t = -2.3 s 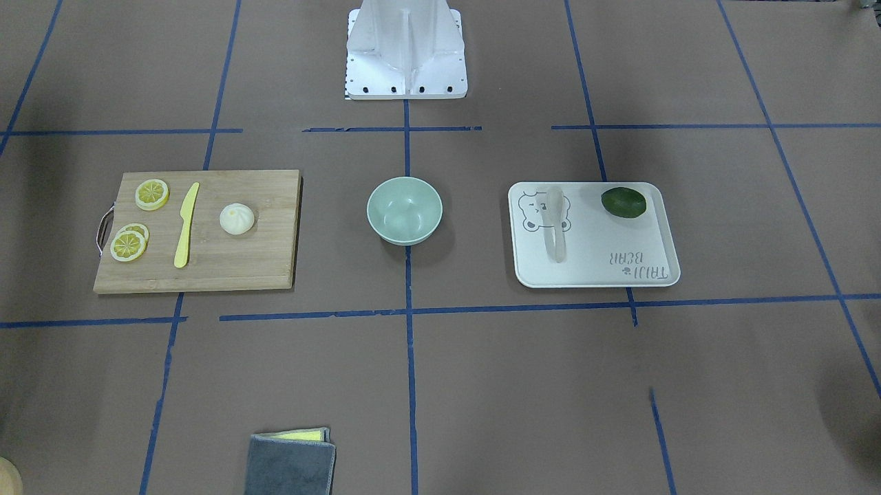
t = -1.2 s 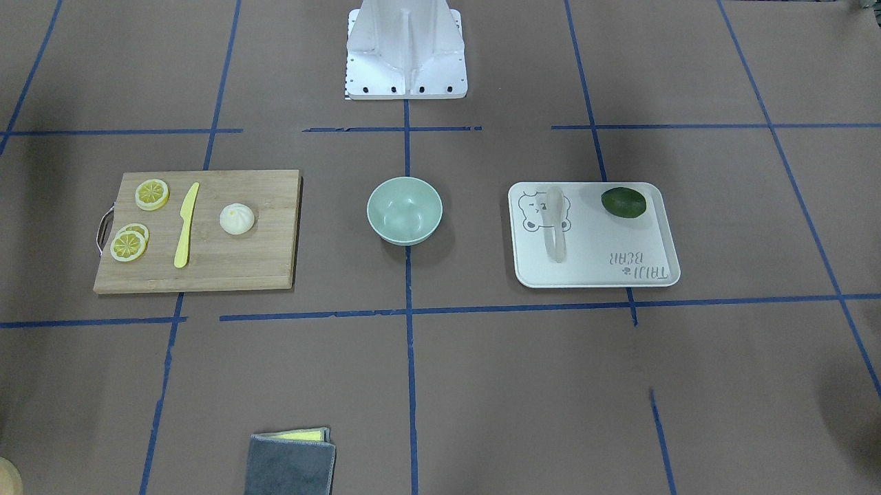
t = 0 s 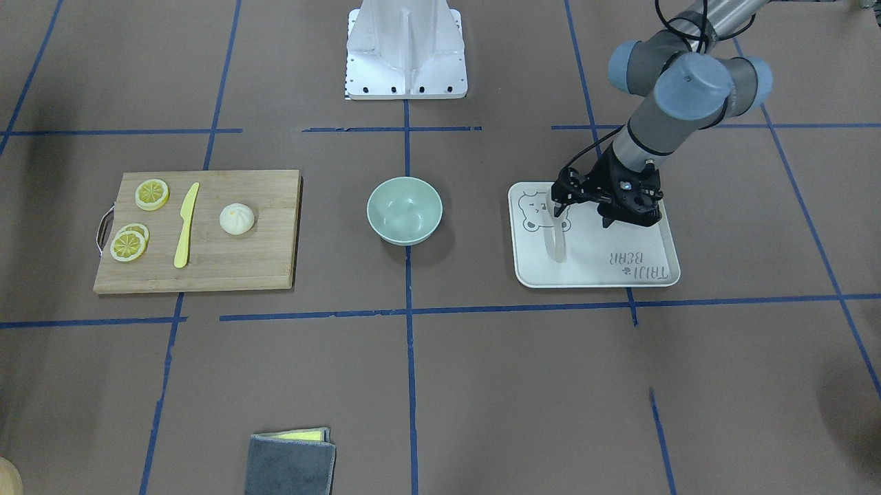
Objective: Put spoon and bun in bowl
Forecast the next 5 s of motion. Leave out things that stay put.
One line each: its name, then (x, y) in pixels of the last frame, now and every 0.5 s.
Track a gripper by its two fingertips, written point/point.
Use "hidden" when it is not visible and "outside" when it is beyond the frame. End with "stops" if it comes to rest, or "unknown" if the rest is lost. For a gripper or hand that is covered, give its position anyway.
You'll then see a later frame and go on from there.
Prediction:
white spoon: (556, 221) (556, 221) (556, 221) (547, 225) (525, 230) (472, 229) (418, 228) (410, 228) stops
robot's left gripper: (602, 224)/(558, 214) (586, 235)/(545, 228) (577, 235)/(540, 228) (557, 234)/(546, 232) (525, 236)/(517, 234) (450, 234)/(442, 232) (415, 231)/(406, 229) (425, 235)/(400, 229) (484, 236)/(443, 226) (546, 239)/(506, 227) (564, 239)/(524, 226)
robot's right gripper: outside outside outside outside outside outside outside outside (107, 204)/(59, 219) (219, 206)/(175, 214) (258, 201)/(210, 204)

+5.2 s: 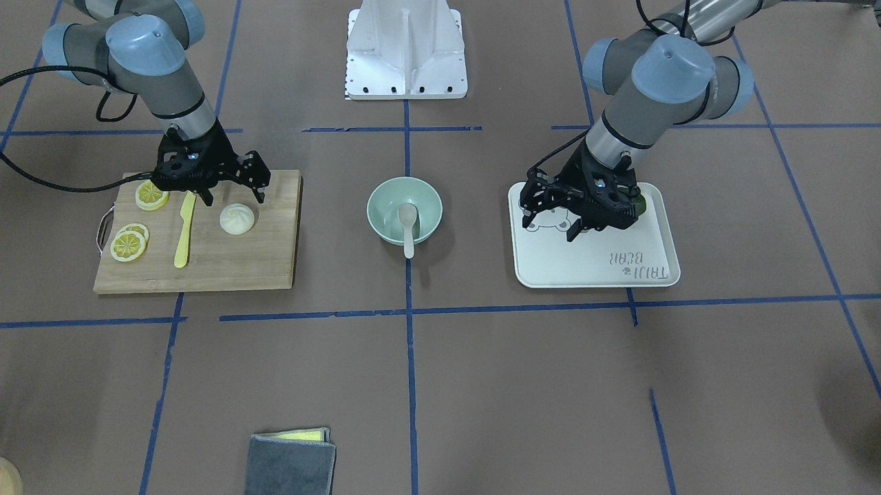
round white bun: (237, 219) (237, 219) (237, 219) (241, 218) (293, 208) (346, 199) (392, 199) (413, 203) stops
robot's left gripper: (565, 239)/(525, 227) (566, 240)/(525, 227) (566, 240)/(525, 228) (566, 240)/(525, 228) (567, 240)/(526, 228) (595, 235)/(553, 223) (621, 231)/(579, 218) (623, 232)/(581, 218) (641, 235)/(598, 223) (764, 242)/(715, 228) outside
robot's right gripper: (261, 202)/(214, 205) (258, 206)/(218, 208) (255, 213)/(219, 214) (246, 218)/(230, 218) (251, 215)/(245, 216) (347, 196)/(341, 197) (415, 194)/(411, 194) (420, 198)/(410, 199) (417, 196)/(371, 198) (272, 201)/(218, 205) (55, 204)/outside

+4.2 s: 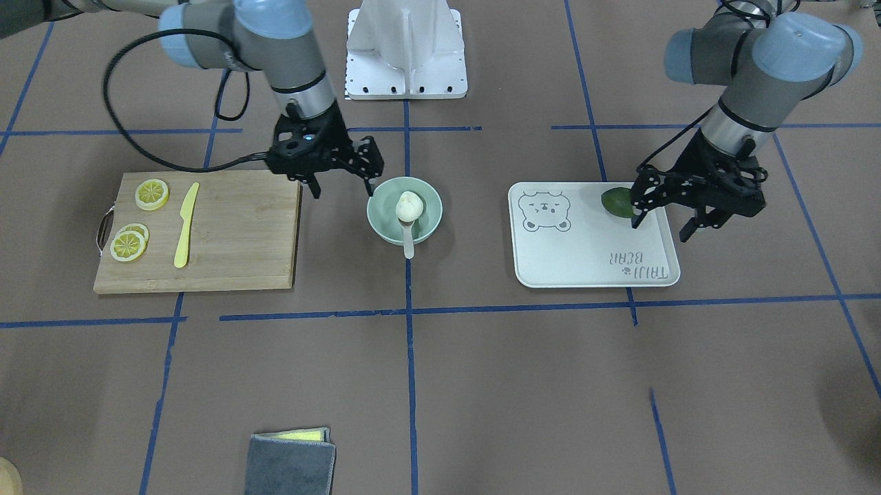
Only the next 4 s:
robot's left gripper: (681, 239)/(637, 227) (859, 237)/(801, 223) outside outside outside outside stops
robot's right gripper: (364, 195)/(314, 198) (180, 208)/(121, 215) outside outside outside outside outside outside outside

